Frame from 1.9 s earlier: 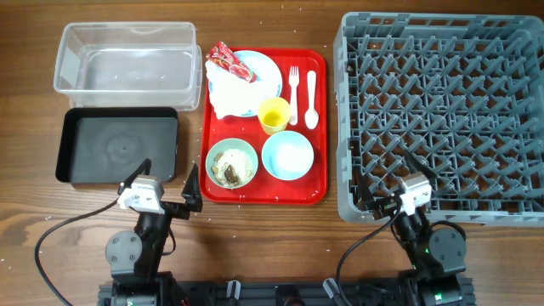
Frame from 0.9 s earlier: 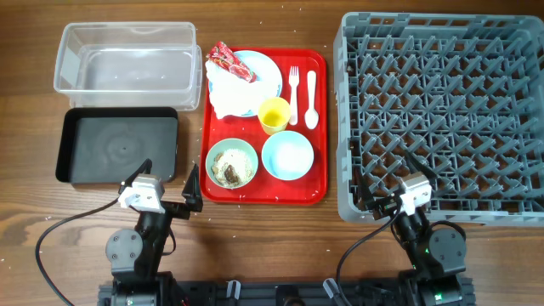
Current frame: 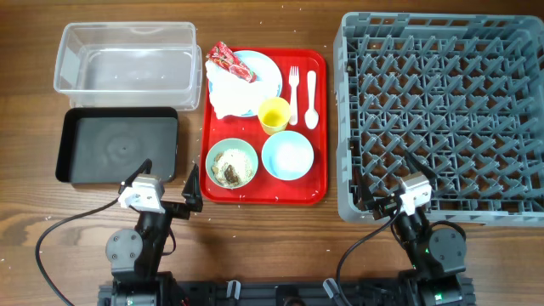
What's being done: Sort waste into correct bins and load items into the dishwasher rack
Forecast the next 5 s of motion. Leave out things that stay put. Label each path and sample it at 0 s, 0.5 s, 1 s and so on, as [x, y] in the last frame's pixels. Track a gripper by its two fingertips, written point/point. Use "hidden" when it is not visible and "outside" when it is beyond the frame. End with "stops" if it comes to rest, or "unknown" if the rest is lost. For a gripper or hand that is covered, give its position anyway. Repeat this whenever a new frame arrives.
crumpled white napkin: [238, 90] [238, 90] [238, 90] [238, 90] [238, 90] [243, 93] [241, 84] [171, 39] [166, 69] stops
red snack wrapper: [231, 62] [231, 62] [231, 62] [231, 62] [231, 62] hidden [251, 56] [247, 74] stops
light blue plate: [246, 82] [246, 82] [246, 82] [246, 82] [246, 82] [249, 82] [258, 81] stops
robot's left gripper: [151, 161]/[194, 166] [145, 156]/[190, 161] [132, 122]/[180, 124] [187, 48]/[231, 46] [224, 68]/[262, 63] [237, 88]/[264, 81] [240, 69]/[240, 68] [151, 24]/[153, 22] [168, 33]/[207, 17] [181, 39]/[220, 28] [237, 79]/[263, 65]
robot's right gripper: [359, 169]/[403, 152] [360, 167]/[405, 150] [374, 147]/[425, 132] [367, 94]/[417, 83] [345, 112]/[386, 103] [342, 114]/[383, 106] stops

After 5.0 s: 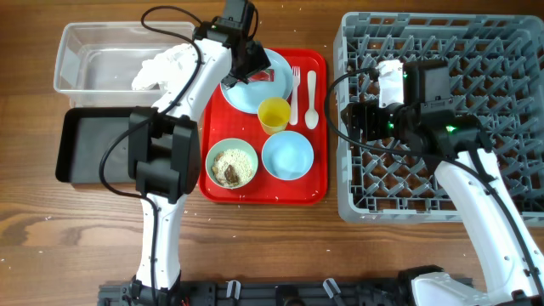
red snack wrapper: [247, 74] [250, 76] [253, 79] [255, 82] [253, 82] hidden [159, 67] [157, 64] hidden hidden hidden
yellow cup: [274, 115] [274, 115] [274, 115] [274, 115] [274, 115] [274, 115] [274, 115] [274, 115] [267, 90] [260, 62] [265, 60]
robot's left gripper: [237, 79]/[263, 65] [241, 81]/[255, 71] [246, 70]/[247, 69] [253, 85]/[285, 83] [258, 81]/[270, 81] [242, 39]/[242, 39] [161, 58]/[187, 46] [244, 94]/[267, 92] [266, 116]/[266, 116] [260, 69]/[261, 69] [269, 70]/[269, 70]
robot's right gripper: [344, 114]/[381, 106] [344, 116]/[381, 109] [340, 120]/[376, 113] [339, 121]/[375, 115] [339, 121]/[375, 115] [339, 121]/[375, 115] [339, 119]/[375, 113] [338, 118]/[376, 111] [336, 116]/[374, 111] [300, 80]/[321, 66] [285, 85]/[291, 61]

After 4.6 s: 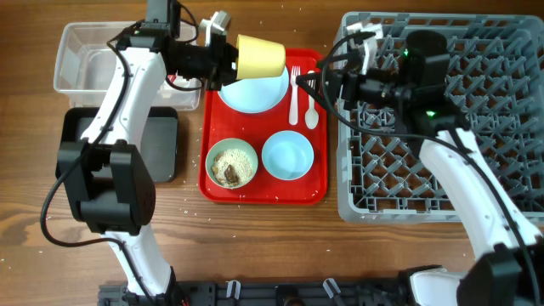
yellow cup: [259, 58] [266, 60] [272, 63] [279, 65] [341, 78] [371, 157] [376, 189] [371, 194] stops
light blue plate: [253, 80] [253, 80] [253, 80] [253, 80] [253, 80] [253, 80] [253, 80] [253, 80] [252, 80] [249, 82] [237, 93]
robot's left gripper: [262, 67]/[262, 67] [275, 74]/[275, 73] [293, 84]/[293, 84] [284, 80]/[284, 78] [268, 84]/[276, 70] [238, 96]/[262, 89] [232, 97]/[260, 91] [225, 97]/[252, 90] [181, 78]/[211, 65] [186, 88]/[217, 75] [181, 86]/[214, 72]
robot's right gripper: [297, 81]/[314, 64] [280, 86]/[286, 62] [283, 76]/[288, 56] [290, 75]/[293, 65] [353, 67]/[360, 71] [376, 159]/[400, 167] [369, 171]/[401, 183] [333, 67]/[354, 72] [300, 130]/[324, 128] [273, 87]/[291, 87] [271, 102]/[273, 103]

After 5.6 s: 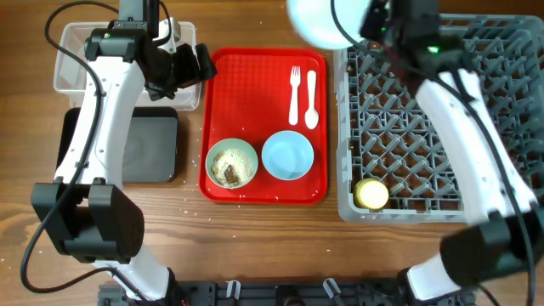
light blue plate: [327, 14] hidden hidden hidden hidden [439, 69] stops
pale green bowl: [231, 163] [231, 163] [231, 163] [231, 163] [231, 163] [231, 163] [231, 163] [231, 163] [231, 163] [224, 154] [195, 127]
rice and food scraps: [231, 167] [231, 167] [231, 167] [231, 167] [231, 167] [231, 167] [231, 167] [231, 167] [231, 167] [225, 160] [190, 134]
robot's left gripper: [178, 86]/[216, 71] [178, 84]/[216, 69] [178, 84]/[216, 70] [178, 84]/[216, 70] [178, 84]/[216, 70] [178, 84]/[216, 70] [180, 89]/[216, 74] [235, 137]/[261, 129] [239, 146]/[252, 141] [246, 144]/[246, 144] [198, 104]/[198, 104]
robot's right gripper: [385, 7]/[385, 8] [436, 28]/[436, 28] [420, 39]/[420, 39] [495, 29]/[496, 29] [493, 31]/[494, 30] [447, 48]/[491, 35] [417, 13]/[474, 10] [379, 37]/[424, 37] [378, 43]/[422, 44] [378, 45]/[422, 46] [379, 49]/[424, 50]

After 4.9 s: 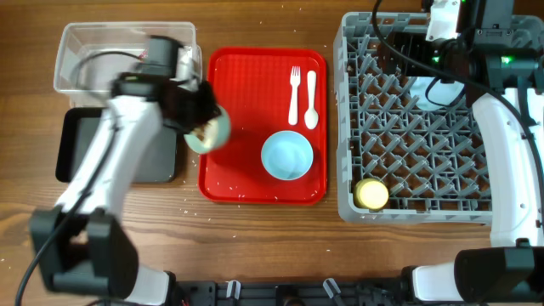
pale green bowl: [207, 129] [147, 120] [100, 109] [165, 112] [244, 141] [239, 142] [238, 140] [257, 119] [413, 9] [388, 33] [364, 71]
rice and food scraps: [204, 132] [134, 143] [110, 153] stops
robot's left gripper: [222, 115]/[222, 115] [142, 107]/[142, 107] [82, 102]/[82, 101] [166, 92]/[166, 92] [250, 132]/[270, 132] [125, 101]/[164, 76] [96, 110]/[131, 80] stops
robot's right gripper: [379, 49]/[423, 50] [379, 50]/[424, 51] [379, 53]/[423, 54] [379, 52]/[423, 54] [374, 51]/[417, 56] [237, 124]/[268, 117] [247, 126]/[264, 122] [275, 105]/[276, 105] [426, 2]/[427, 1] [396, 23]/[396, 23] [340, 41]/[360, 20]

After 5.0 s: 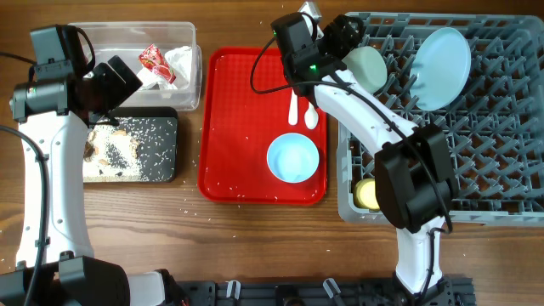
yellow cup: [371, 194] [371, 194] [371, 194] [371, 194] [371, 194] [371, 194] [362, 185] [361, 184] [363, 187] [366, 190] [368, 192]
light blue bowl: [292, 157] [292, 157] [297, 157] [292, 144] [402, 78] [402, 90] [372, 108] [367, 109] [368, 112] [368, 115] [369, 116]
robot's right gripper: [340, 41]/[360, 20] [276, 146]/[304, 131] [294, 144]/[318, 134] [315, 138]/[315, 138] [428, 95]/[429, 95] [421, 103]/[421, 103] [377, 132]/[392, 128] [300, 124]/[328, 117] [316, 157]/[340, 152] [292, 93]/[315, 92] [286, 83]/[295, 85]

